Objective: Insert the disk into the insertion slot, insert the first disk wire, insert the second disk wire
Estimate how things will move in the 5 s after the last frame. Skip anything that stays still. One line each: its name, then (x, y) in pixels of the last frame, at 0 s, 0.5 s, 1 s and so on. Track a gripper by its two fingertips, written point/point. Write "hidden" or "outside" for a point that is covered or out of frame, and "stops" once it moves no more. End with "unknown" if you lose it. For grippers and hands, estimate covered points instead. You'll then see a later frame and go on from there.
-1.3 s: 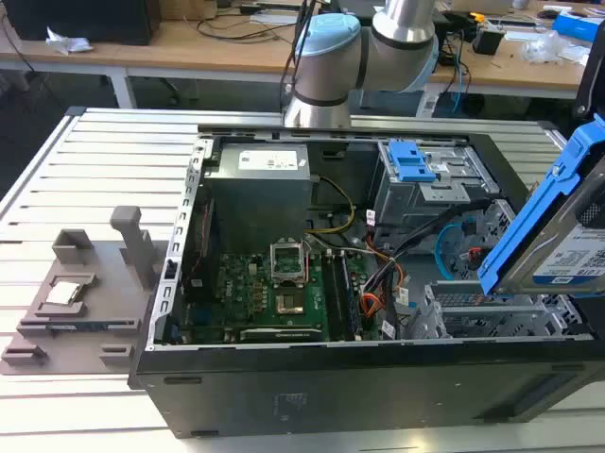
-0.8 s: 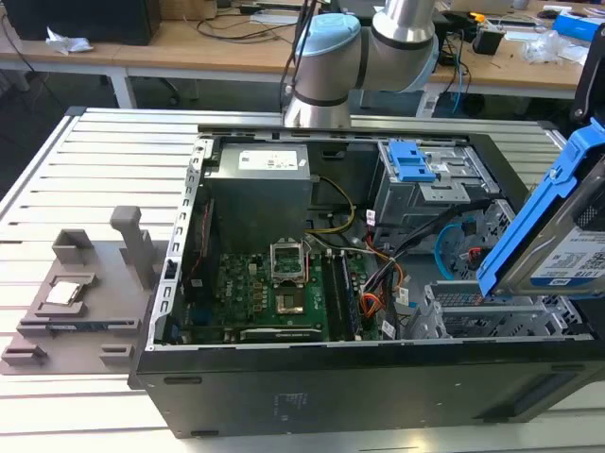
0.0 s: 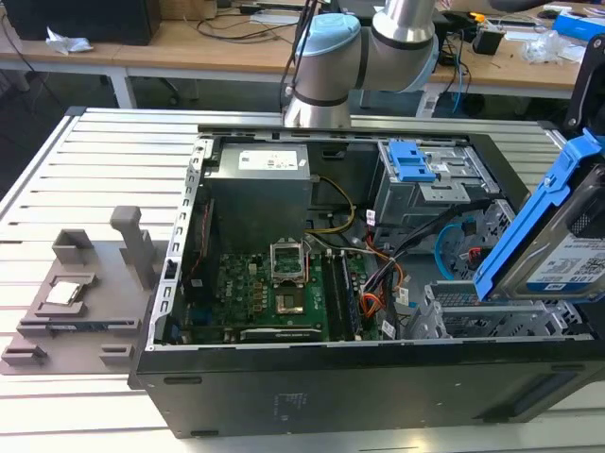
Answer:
hard drive in blue caddy: (579, 230) (576, 233) (574, 236) (572, 239) (570, 243) (565, 247) (557, 247) (546, 243) (536, 240) (525, 238) (518, 244)
gripper: (564, 201)/(584, 228) (561, 203)/(581, 230) (558, 208)/(577, 235) (556, 211)/(575, 238) (552, 215)/(571, 242) (548, 221)/(566, 248) (538, 222)/(555, 248) (526, 216)/(542, 242) (515, 214)/(530, 238) (507, 214)/(520, 238) (499, 222)/(512, 245)

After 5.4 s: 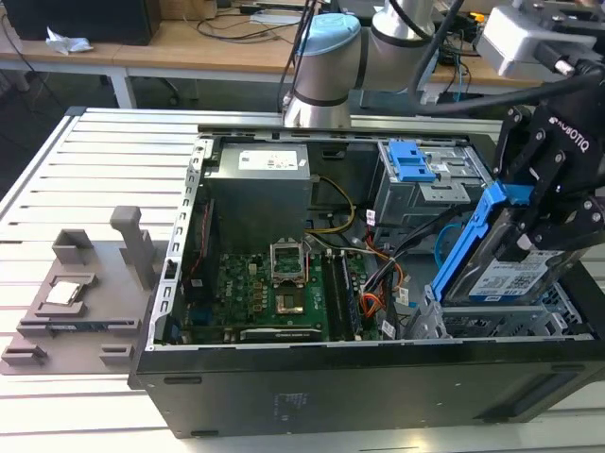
hard drive in blue caddy: (510, 251) (502, 262) (493, 275) (483, 292) (474, 310) (466, 324) stops
gripper: (493, 231)/(505, 254) (487, 241)/(498, 264) (483, 247)/(494, 270) (483, 247)/(494, 270) (482, 244)/(496, 273) (485, 252)/(491, 266) (488, 258)/(488, 259) (488, 259)/(488, 259) (500, 257)/(501, 258) (506, 248)/(506, 248) (499, 241)/(499, 241)

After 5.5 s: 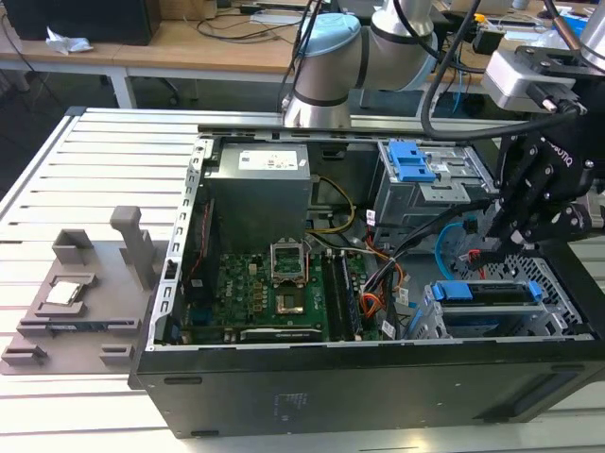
black power connector with red wires: (486, 257) (486, 257) (486, 257) (485, 257) (485, 257) (484, 257) (484, 257) (488, 263) (493, 268) (501, 270) (512, 269)
gripper: (497, 237)/(501, 245) (493, 232)/(503, 252) (489, 239)/(496, 259) (487, 241)/(495, 261) (488, 244)/(493, 258) (490, 249)/(492, 254) (490, 250)/(492, 255) (494, 256)/(496, 262) (498, 264)/(500, 269) (511, 264)/(513, 269) (526, 264)/(528, 269)

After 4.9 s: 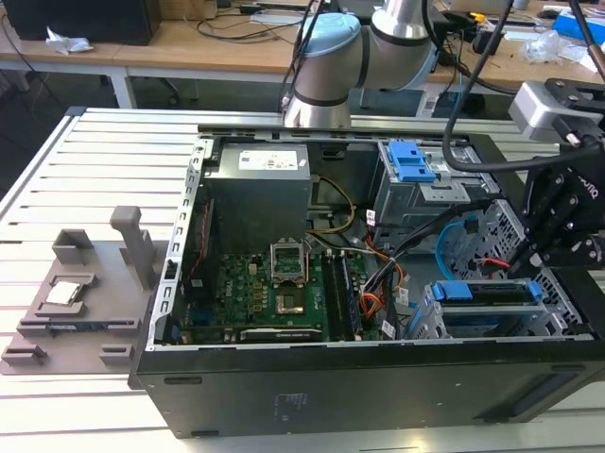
black power connector with red wires: (510, 269) (517, 270) (515, 272) (504, 275) (502, 277) stops
gripper: (523, 264)/(525, 269) (530, 265)/(533, 270) (520, 267)/(522, 273) (509, 270)/(511, 276) (507, 272)/(509, 278) (505, 274)/(508, 280) (505, 277)/(508, 282) (505, 278)/(507, 284) (505, 280)/(507, 285) (504, 278)/(508, 287) (508, 272)/(512, 283)

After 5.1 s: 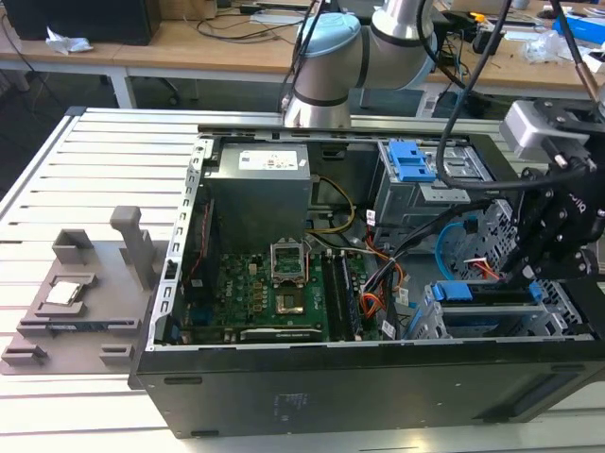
gripper: (509, 270)/(514, 281) (519, 257)/(524, 268) (520, 255)/(525, 267) (522, 259)/(524, 262) (524, 258)/(525, 258) (525, 250)/(526, 250) (505, 250)/(505, 251) (505, 250)/(505, 250) (504, 250)/(505, 250) (503, 248)/(505, 253) (501, 242)/(508, 259)

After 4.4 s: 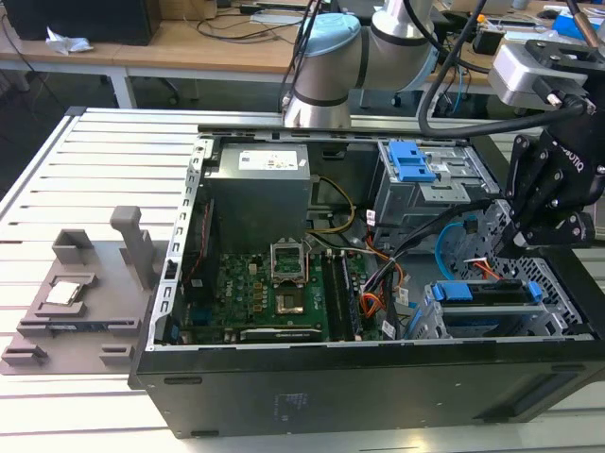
gripper: (504, 250)/(505, 250) (501, 242)/(508, 259) (502, 241)/(509, 257) (503, 239)/(511, 255) (506, 235)/(514, 252) (508, 232)/(516, 248) (510, 224)/(518, 241) (505, 216)/(513, 232) (502, 211)/(510, 227) (498, 210)/(507, 226) (490, 208)/(500, 224)

